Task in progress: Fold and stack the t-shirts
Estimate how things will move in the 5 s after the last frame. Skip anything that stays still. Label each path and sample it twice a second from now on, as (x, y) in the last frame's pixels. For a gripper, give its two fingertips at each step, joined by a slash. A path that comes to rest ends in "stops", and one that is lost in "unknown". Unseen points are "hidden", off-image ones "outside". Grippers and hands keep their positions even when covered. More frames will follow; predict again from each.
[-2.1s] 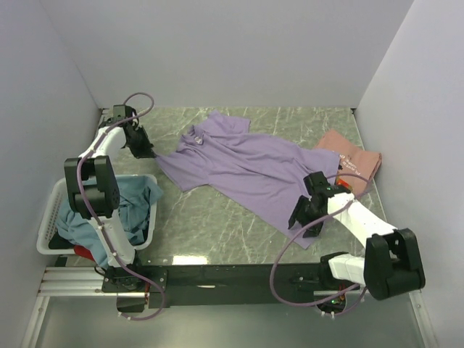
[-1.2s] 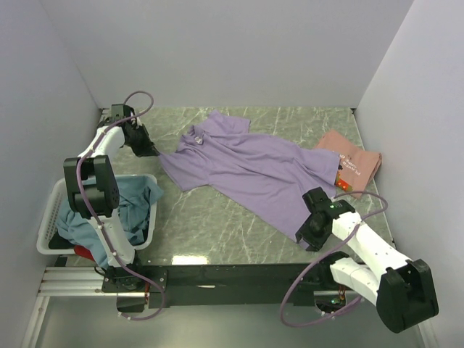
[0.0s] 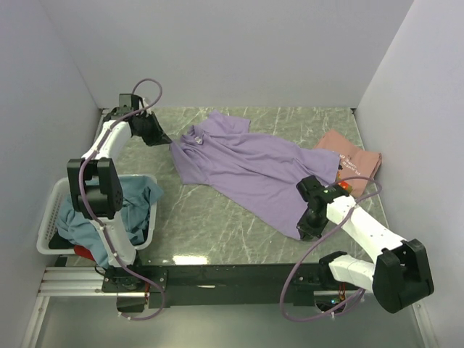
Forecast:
purple t-shirt: (257, 169) (255, 171) (253, 175) (249, 180) (248, 179) (249, 176) (253, 171) stops
robot's left gripper: (171, 141)/(171, 141) (163, 143)/(163, 143) (151, 160)/(151, 160) (149, 176)/(149, 176) (154, 170)/(154, 170) (167, 151)/(167, 151) (174, 136)/(174, 136) (181, 127)/(181, 127) (184, 131)/(185, 131) (180, 132)/(193, 123) (166, 157)/(179, 152)
robot's right gripper: (303, 239)/(303, 239) (308, 245)/(308, 245) (309, 248)/(309, 248) (306, 249)/(306, 249) (307, 242)/(307, 242) (316, 224)/(316, 224) (323, 219)/(323, 219) (326, 213)/(326, 213) (327, 207)/(327, 207) (324, 196)/(336, 203) (323, 210)/(334, 217)

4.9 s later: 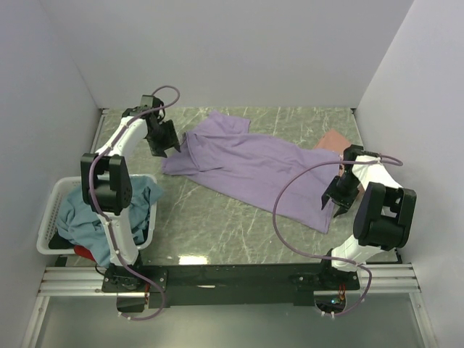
robot's left gripper: (168, 156)/(181, 151) (163, 166)/(177, 162) (170, 170)/(178, 168) (175, 159)/(176, 159) (175, 159)/(177, 159) (159, 159)/(173, 155) (155, 161)/(164, 158) (158, 168)/(167, 165) (165, 166)/(165, 166) (158, 166)/(158, 166) (150, 166)/(155, 163)
robot's right gripper: (323, 209)/(334, 216) (323, 213)/(334, 220) (324, 216)/(333, 221) (323, 219)/(330, 223) (324, 220)/(327, 222) (324, 220)/(327, 222) (324, 220)/(327, 222) (324, 220)/(327, 222) (325, 221)/(325, 221) stops

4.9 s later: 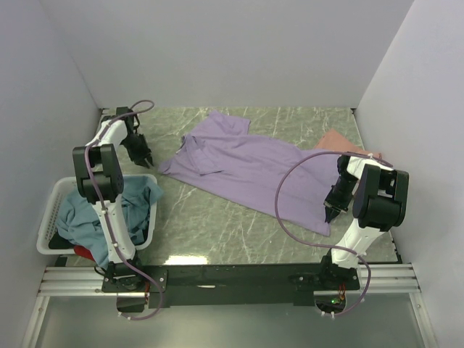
robot's left gripper: (150, 167)/(154, 165) (161, 156)/(169, 153) (159, 160)/(167, 158) (165, 167)/(175, 166) (164, 170)/(169, 169) (163, 172)/(170, 171) (166, 174)/(166, 174) (160, 171)/(161, 171) (150, 169)/(153, 169) (168, 162)/(176, 160) (178, 177)/(186, 175)
robot's right gripper: (327, 222)/(327, 222) (329, 215)/(334, 217) (312, 189)/(325, 193) (288, 200)/(300, 204) (288, 205)/(299, 208) (288, 206)/(299, 209) (288, 207)/(300, 210) (289, 208)/(300, 211) (289, 209)/(300, 212) (291, 206)/(303, 209) (288, 203)/(299, 206)

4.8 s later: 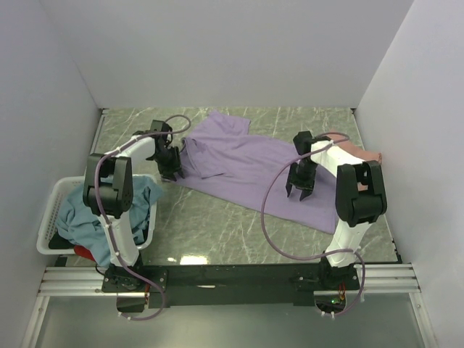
purple t-shirt: (255, 172) (256, 179) (257, 186) stops
robot's left gripper: (177, 179)/(185, 177) (176, 183)/(183, 181) (171, 197)/(179, 194) (198, 178)/(206, 176) (196, 192)/(205, 191) (197, 196)/(205, 195) (202, 191)/(206, 190) (202, 190)/(206, 189) (201, 190)/(206, 189) (201, 190)/(206, 189) (204, 189)/(205, 189)
robot's right gripper: (288, 197)/(300, 200) (289, 211)/(300, 214) (288, 229)/(300, 232) (285, 206)/(297, 209) (285, 211)/(297, 214) stops

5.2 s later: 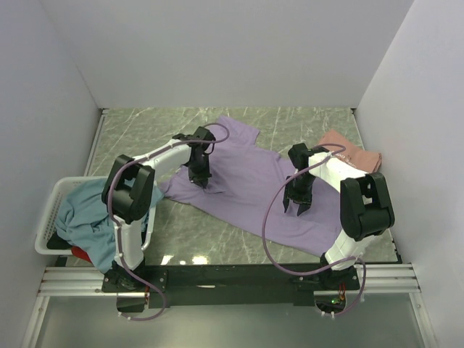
purple t-shirt: (256, 186) (256, 186) (256, 186) (256, 186) (256, 186) (256, 187) (256, 188) (256, 188) (255, 190) (255, 193) (254, 196)
robot's left gripper: (206, 187)/(206, 187) (220, 176)/(220, 176) (226, 176)/(226, 176) (225, 175)/(238, 172) (190, 186)/(205, 179) (172, 191)/(187, 184) (168, 190)/(182, 184) (191, 155)/(207, 150) (191, 174)/(206, 170) (185, 180)/(201, 176) (183, 179)/(200, 175)
robot's right gripper: (285, 212)/(297, 215) (286, 212)/(298, 215) (287, 212)/(299, 215) (289, 208)/(302, 211) (284, 206)/(297, 209) (283, 213)/(296, 215) (284, 215)/(296, 217) (282, 191)/(296, 194) (281, 206)/(295, 209) (279, 220)/(293, 224) (277, 215)/(292, 218)

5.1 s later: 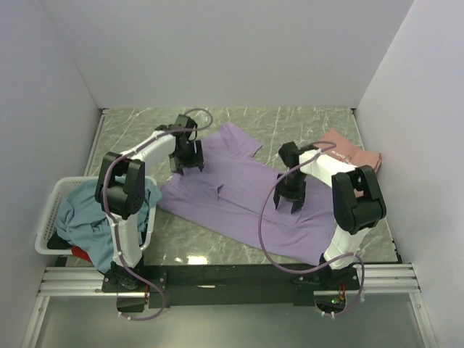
robot's left gripper: (184, 174)/(202, 170) (202, 139)/(218, 135) (209, 147)/(224, 143) (195, 158)/(209, 151) (187, 168)/(202, 161) (186, 160)/(201, 154) (191, 144)/(206, 137) (192, 143)/(207, 137) (195, 140)/(208, 134) (193, 129)/(206, 124) (199, 127)/(211, 125)
robot's right gripper: (277, 209)/(292, 212) (315, 183)/(329, 190) (317, 182)/(329, 189) (314, 187)/(325, 194) (309, 195)/(320, 201) (312, 191)/(324, 197) (327, 187)/(338, 193) (328, 185)/(335, 189) (330, 187)/(331, 188) (329, 189)/(330, 189) (325, 188)/(325, 189)

